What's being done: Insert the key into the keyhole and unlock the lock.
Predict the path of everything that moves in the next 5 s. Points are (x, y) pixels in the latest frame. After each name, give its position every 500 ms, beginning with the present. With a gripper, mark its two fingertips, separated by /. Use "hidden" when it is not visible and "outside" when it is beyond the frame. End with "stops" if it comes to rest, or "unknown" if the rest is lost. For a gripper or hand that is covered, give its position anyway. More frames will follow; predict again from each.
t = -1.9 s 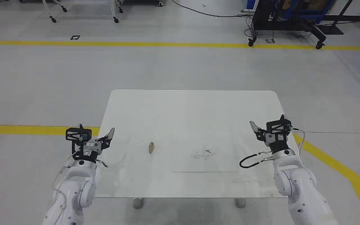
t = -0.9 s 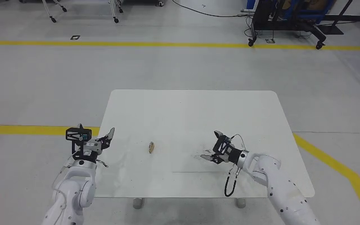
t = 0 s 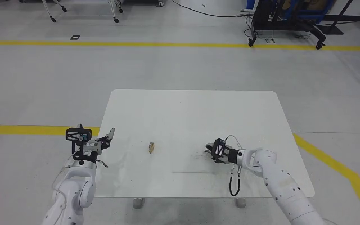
small silver key: (208, 151) (209, 149) (213, 138) (214, 136) (214, 136) (214, 136) (214, 136) (214, 136) (213, 133) (209, 126) (209, 123)
white paper sheet with markings: (204, 151) (204, 150) (208, 142) stops
robot's left gripper: (82, 125)/(119, 130) (82, 125)/(119, 130) (82, 125)/(118, 130) (113, 128)/(143, 138) (168, 132)/(189, 151) (181, 135)/(200, 157) (182, 137)/(200, 160) (181, 123)/(201, 148) (162, 111)/(187, 137) (162, 111)/(187, 137) (175, 117)/(193, 125)
robot's right gripper: (204, 154)/(206, 147) (206, 147)/(206, 147) (211, 132)/(211, 132) (211, 133)/(211, 132) (211, 133)/(211, 132) (211, 133)/(211, 132) (211, 133)/(211, 132) (211, 132)/(211, 132) (211, 131)/(211, 131) (208, 120)/(209, 120) (207, 121)/(207, 120)

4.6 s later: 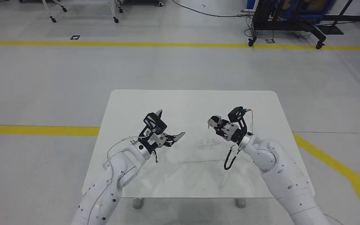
small silver key: (209, 125) (209, 122) (209, 120) (207, 120) (204, 121) (203, 121) (202, 121) (200, 121) (202, 129) (205, 144) (205, 143)
robot's left gripper: (162, 111)/(187, 137) (181, 120)/(195, 121) (192, 121)/(198, 115) (192, 125)/(201, 123) (200, 124)/(205, 123) (202, 124)/(205, 124) (203, 125)/(204, 125) (201, 122)/(202, 122) (202, 131)/(202, 131) (206, 145)/(206, 145) (206, 144)/(206, 144)
robot's right gripper: (208, 120)/(209, 120) (207, 119)/(207, 119) (213, 112)/(213, 112) (210, 114)/(210, 114) (204, 117)/(204, 117) (204, 118)/(204, 118) (205, 119)/(205, 119) (208, 119)/(204, 122) (212, 126)/(213, 122) (206, 139)/(206, 137) (204, 141)/(204, 140)

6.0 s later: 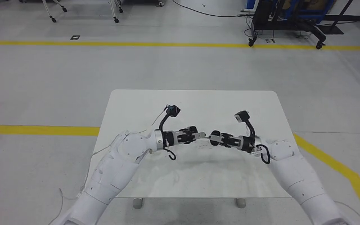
small silver key: (208, 137) (213, 133) (217, 128) (217, 128) (217, 128) (217, 128) (217, 128) (217, 128) (217, 128) (207, 119) (201, 110)
brass padlock: hidden hidden (151, 147) (151, 147) (152, 147) (154, 146) (154, 145) (156, 141) (164, 136) (176, 125) (179, 132)
robot's left gripper: (198, 133)/(206, 135) (192, 125)/(204, 127) (143, 125)/(165, 144) (146, 140)/(161, 152) (151, 145)/(155, 148) (154, 146)/(155, 147) (153, 142)/(157, 146) (155, 140)/(156, 140) (164, 133)/(165, 134) (177, 122)/(177, 122) (180, 129)/(180, 129)
robot's right gripper: (209, 137)/(209, 137) (219, 128)/(219, 128) (219, 128)/(219, 128) (219, 128)/(219, 128) (219, 128)/(219, 128) (219, 128)/(219, 128) (219, 128)/(219, 128) (219, 128)/(219, 128) (219, 128)/(219, 128) (209, 119)/(209, 119) (203, 110)/(203, 110)

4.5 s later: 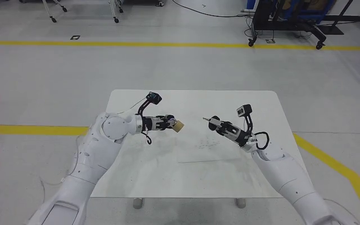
small silver key: (207, 119) (201, 110) (196, 109) (190, 109) (189, 111) (188, 111) (192, 111) (193, 117) (187, 124) (184, 126) (183, 125)
brass padlock: (176, 125) (179, 132) (179, 126) (178, 121) (176, 122) (175, 123) (174, 123) (175, 122) (176, 120) stops
robot's left gripper: (177, 122)/(177, 122) (180, 129)/(180, 129) (182, 124)/(182, 124) (179, 119)/(179, 119) (181, 122)/(181, 122) (179, 120)/(179, 119) (180, 120)/(180, 120) (179, 120)/(179, 119) (178, 115)/(178, 114) (180, 115)/(180, 115) (181, 116)/(181, 116)
robot's right gripper: (209, 119)/(209, 119) (203, 110)/(203, 110) (196, 107)/(196, 107) (192, 110)/(192, 110) (186, 112)/(186, 112) (192, 109)/(192, 109) (193, 112)/(193, 113) (198, 114)/(198, 114) (190, 125)/(190, 125) (186, 126)/(186, 126) (185, 126)/(185, 126)

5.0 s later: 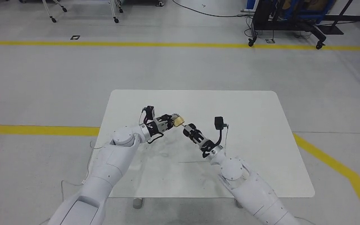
brass padlock: (178, 120) (179, 121) (180, 123) (180, 124) (180, 124) (180, 124) (181, 125) (182, 126) (183, 126) (182, 124) (179, 120)
robot's left gripper: (181, 116)/(181, 116) (182, 117)/(182, 117) (183, 120)/(183, 120) (183, 121)/(183, 120) (183, 121)/(183, 120) (183, 120)/(183, 120) (182, 120)/(182, 120) (182, 120)/(182, 120) (185, 123)/(185, 122) (185, 122)/(185, 122) (181, 114)/(181, 114)
robot's right gripper: (185, 126)/(185, 126) (184, 125)/(184, 125) (185, 125)/(185, 125) (183, 125)/(184, 126) (183, 124)/(185, 126) (182, 123)/(187, 127) (183, 125)/(187, 128) (185, 131)/(185, 131) (187, 130)/(187, 130) (187, 125)/(189, 128) (189, 122)/(192, 135)

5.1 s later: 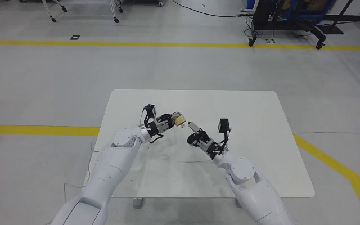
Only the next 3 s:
small silver key: (182, 125) (183, 126) (185, 127) (188, 128) (191, 129) (195, 143) (196, 152)
brass padlock: (179, 119) (180, 120) (181, 121) (184, 122) (186, 123) (191, 135) (194, 144)
robot's left gripper: (182, 114)/(182, 114) (182, 115)/(182, 115) (185, 117)/(185, 117) (186, 117)/(186, 116) (185, 117)/(185, 117) (193, 137)/(194, 137) (192, 145)/(198, 140)
robot's right gripper: (190, 122)/(190, 137) (184, 124)/(182, 129) (185, 125)/(185, 125) (189, 123)/(189, 123) (199, 116)/(191, 128) (262, 98)/(248, 112) (264, 98)/(251, 112)

